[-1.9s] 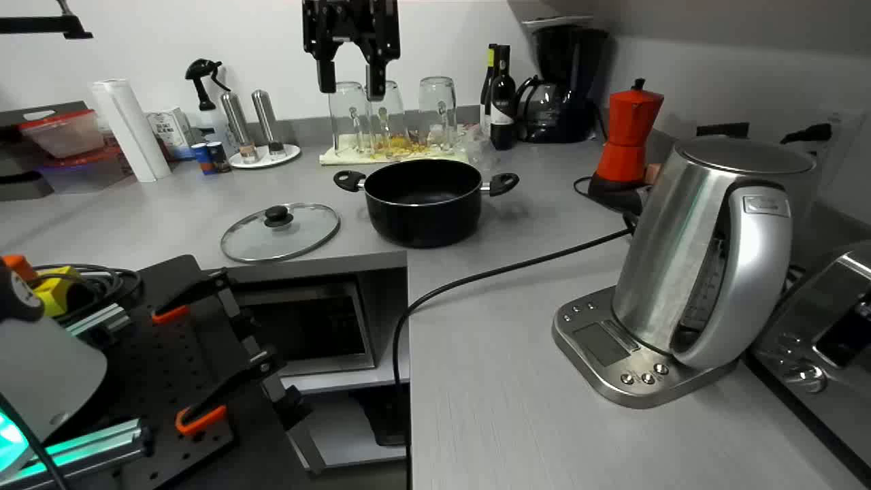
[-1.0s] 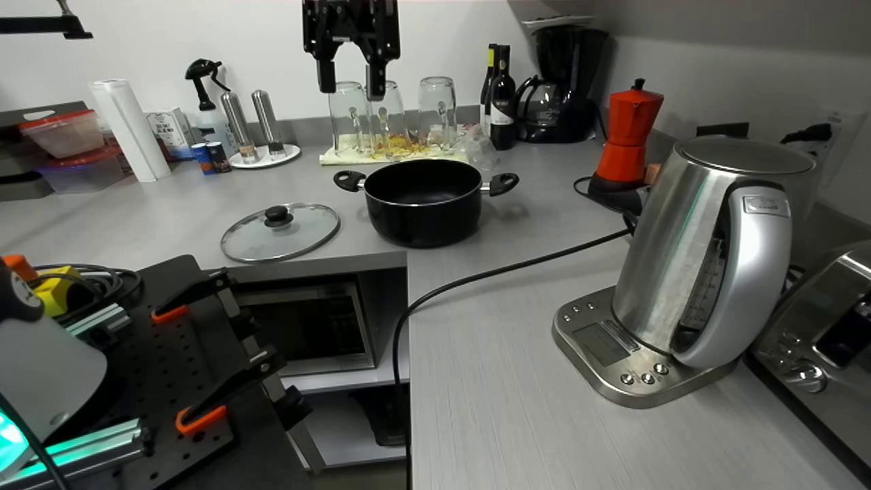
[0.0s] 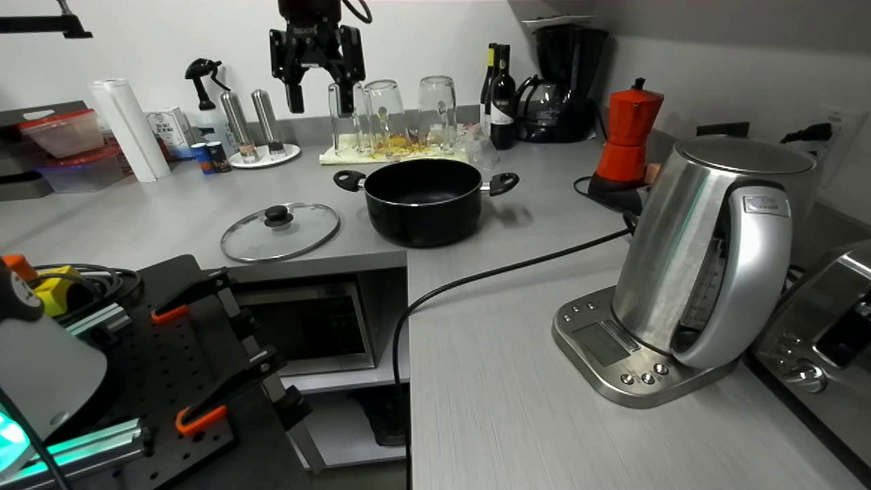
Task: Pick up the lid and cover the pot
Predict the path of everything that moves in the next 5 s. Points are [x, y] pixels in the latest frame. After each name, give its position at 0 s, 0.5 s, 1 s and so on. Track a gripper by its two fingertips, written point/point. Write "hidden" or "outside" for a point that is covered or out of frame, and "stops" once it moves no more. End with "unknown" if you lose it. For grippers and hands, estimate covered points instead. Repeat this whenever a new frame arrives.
glass lid with black knob: [280, 231] [280, 231] [280, 231] [280, 231] [280, 231] [280, 231] [280, 231] [276, 232] [269, 232] [243, 215] [240, 189]
gripper: [347, 119]/[303, 116] [317, 137]/[272, 141] [300, 160]/[255, 167] [298, 175]/[256, 181] [298, 192]/[257, 195] [293, 209]/[252, 212] [292, 212]/[251, 215] [286, 215]/[264, 216] [280, 215]/[258, 217] [251, 197]/[228, 201] [242, 170]/[219, 175]

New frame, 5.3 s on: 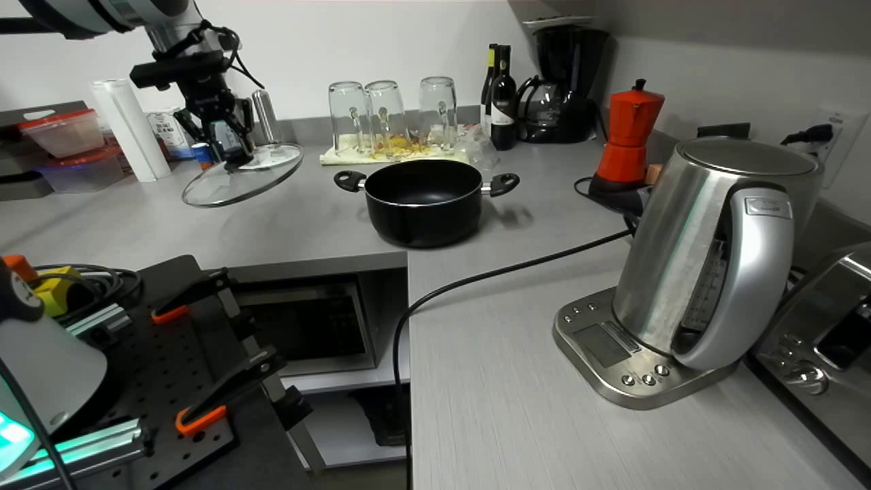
glass lid with black knob: [242, 174] [279, 151] [316, 129] [355, 113] [388, 112] [406, 130] [413, 150] [416, 165] [420, 174] stops
gripper: [249, 155]/[226, 159] [280, 128]/[258, 131] [322, 108]/[300, 111] [365, 89]/[341, 91] [399, 91]/[376, 91] [420, 112]/[398, 111] [424, 134]/[402, 132] [427, 148]/[406, 145] [431, 158]/[410, 155] stops

